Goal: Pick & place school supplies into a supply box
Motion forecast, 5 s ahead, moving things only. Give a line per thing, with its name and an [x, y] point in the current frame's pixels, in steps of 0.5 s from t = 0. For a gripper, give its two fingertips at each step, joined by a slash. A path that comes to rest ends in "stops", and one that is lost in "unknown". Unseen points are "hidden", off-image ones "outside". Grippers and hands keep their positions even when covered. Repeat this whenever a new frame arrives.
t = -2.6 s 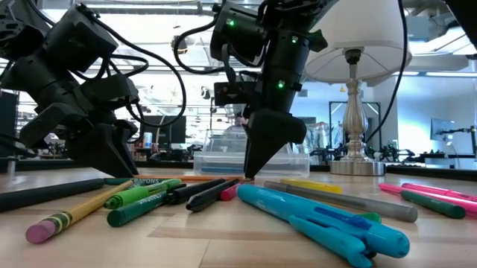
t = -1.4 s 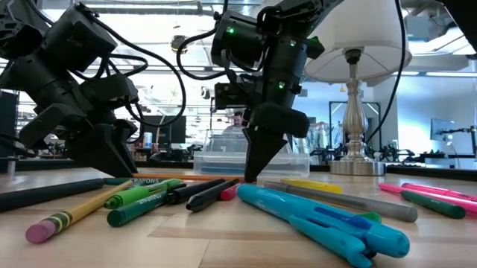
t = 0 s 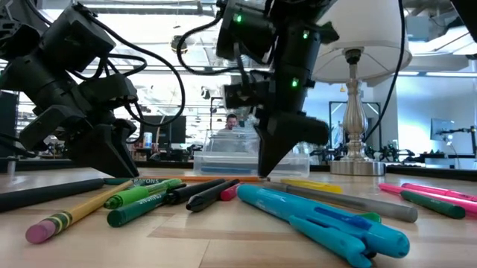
orange pencil: [202, 178] [202, 178] [202, 178] [202, 178] [201, 178] [201, 178] [199, 178] [192, 178] [177, 178] [173, 178] [165, 178]
robot's left gripper: [134, 181]/[128, 184] [133, 181]/[128, 184] [133, 182]/[128, 184] [132, 182]/[131, 182] [133, 182]/[132, 183] [135, 182]/[135, 182] [138, 178]/[138, 178] [138, 178]/[134, 180] [132, 184]/[132, 184] [142, 173]/[142, 173] [127, 180]/[125, 180]
robot's right gripper: [261, 174]/[261, 174] [257, 170]/[257, 170] [258, 181]/[256, 178] [251, 179]/[250, 177] [244, 191]/[243, 189] [238, 189]/[237, 189] [236, 189]/[236, 188] [214, 180]/[214, 180] [207, 178]/[207, 178] [207, 177]/[207, 177] [212, 181]/[212, 179]

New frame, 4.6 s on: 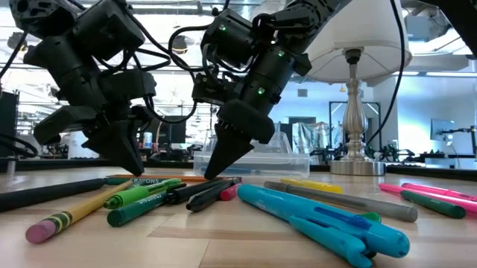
orange pencil: [173, 178] [165, 178] [162, 178] [166, 178] [167, 178] [168, 178] [169, 179] [169, 179] [168, 178] [162, 178] [159, 179]
robot's left gripper: [141, 173]/[141, 173] [123, 182]/[120, 182] [123, 182]/[121, 183] [123, 185]/[122, 185] [126, 183]/[126, 183] [127, 180]/[126, 180] [132, 176]/[132, 176] [145, 166]/[145, 166] [128, 177]/[128, 177] [127, 175]/[127, 175] [143, 165]/[143, 165]
robot's right gripper: [206, 177]/[207, 177] [216, 183]/[216, 181] [220, 182]/[220, 182] [218, 179]/[218, 179] [220, 173]/[220, 173] [226, 178]/[225, 175] [207, 170]/[206, 167] [200, 166]/[200, 163] [194, 187]/[195, 183] [197, 187]/[198, 185] [200, 192]/[201, 189]

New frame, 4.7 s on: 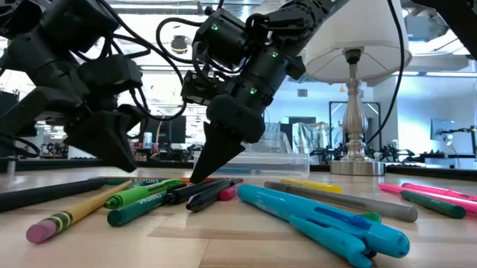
orange pencil: [159, 179] [159, 179] [159, 179] [155, 176] [136, 160] [136, 146] [186, 121] [223, 136] [250, 145] [259, 146] [257, 168]
robot's left gripper: [138, 167]/[138, 167] [135, 163]/[135, 163] [138, 107]/[138, 107] [136, 73]/[136, 73] [135, 69]/[135, 69] [131, 59]/[131, 59] [128, 48]/[128, 48] [124, 45]/[124, 45] stops
robot's right gripper: [200, 189]/[200, 187] [201, 192]/[201, 190] [200, 191]/[200, 191] [198, 189]/[199, 189] [160, 163]/[160, 163] [167, 150]/[167, 150] [210, 123]/[210, 123] [240, 135]/[240, 135] [260, 143]/[260, 143] [265, 145]/[265, 145] [264, 147]/[267, 145]

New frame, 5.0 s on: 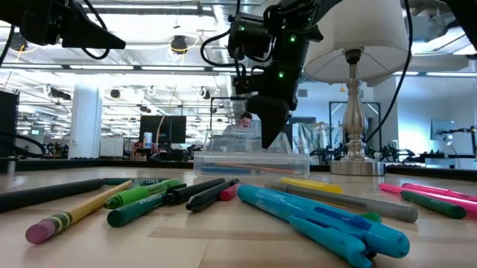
dark green crayon: [137, 182] [137, 182] [137, 182] [137, 182] [139, 182] [141, 182] [144, 181] [143, 179] [157, 156] [200, 132] [227, 134]
robot's left gripper: [125, 45]/[125, 45] [116, 53]/[116, 53] [95, 73]/[95, 73] [139, 133]/[132, 134] [154, 171]/[147, 174] [149, 179]/[142, 182] [145, 182]/[144, 183] [141, 182]/[140, 182] [159, 158]/[158, 158] [211, 121]/[211, 121] [231, 137]/[231, 137]
robot's right gripper: [264, 147]/[267, 145] [267, 99]/[268, 98] [306, 56]/[306, 58] [329, 46]/[325, 49] [338, 44]/[332, 47] [339, 46]/[333, 49] [339, 46]/[333, 49] [339, 46]/[333, 49] [340, 50]/[335, 53] [340, 50]/[335, 53] [338, 58]/[333, 60]

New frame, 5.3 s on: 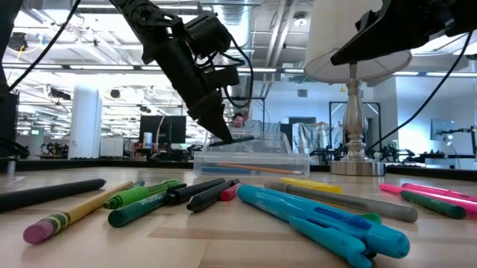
dark green crayon: [232, 141] [232, 152] [232, 162] [232, 168] stops
magenta marker: [446, 194] [446, 194] [446, 194] [446, 194] [446, 194] [446, 194] [446, 194] [430, 193] [422, 193] [421, 194] [417, 194]
neon pink highlighter: [437, 199] [437, 199] [437, 199] [437, 199] [437, 199] [437, 199] [437, 199] [420, 199] [410, 199] [405, 199] [405, 199]
dark green marker: [432, 204] [432, 204] [432, 204] [432, 204] [432, 204] [432, 204] [432, 204] [405, 204] [387, 204] [379, 204] [379, 204]
robot's left gripper: [231, 139]/[231, 139] [229, 136]/[230, 139] [194, 117]/[191, 120] [150, 52]/[144, 56] [141, 36]/[135, 39] [145, 40]/[139, 44] [146, 42]/[140, 45] [145, 42]/[140, 45] [145, 42]/[140, 45] [143, 48]/[137, 51] [143, 48]/[137, 52]
robot's right gripper: [336, 61]/[331, 62] [332, 79]/[329, 80] [336, 77]/[335, 81] [389, 36]/[383, 51] [397, 97]/[399, 107] [446, 150]/[450, 156] [459, 169]/[464, 174] [474, 204]/outside [472, 210]/[474, 210] [456, 213]/[453, 210] [453, 214]/[452, 214]

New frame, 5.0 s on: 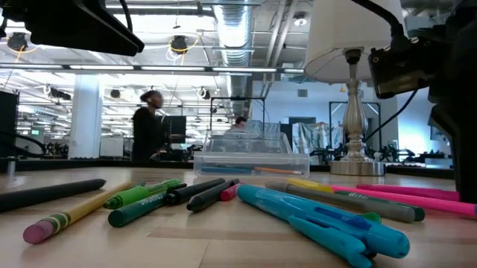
magenta marker: [417, 194] [392, 182] [367, 171] [310, 135] [271, 123] [265, 126] [271, 146] [277, 169] stops
robot's left gripper: [143, 48]/[137, 52] [143, 49]/[137, 52] [142, 51]/[135, 55] [140, 54]/[134, 59] [140, 55]/[133, 60] [136, 64]/[129, 69] [136, 64]/[129, 69] [136, 64]/[129, 69] [134, 67]/[128, 72] [112, 88]/[103, 84] [18, 142]/outside
robot's right gripper: [453, 214]/[452, 214] [419, 204]/[419, 203] [371, 175]/[371, 175] [314, 140]/[314, 140] [263, 121]/[264, 121] [266, 125]/[266, 125] [272, 142]/[273, 142] [268, 142]/[272, 141] [265, 126]/[270, 124] [308, 70]/[311, 68] [375, 56]/[377, 57]

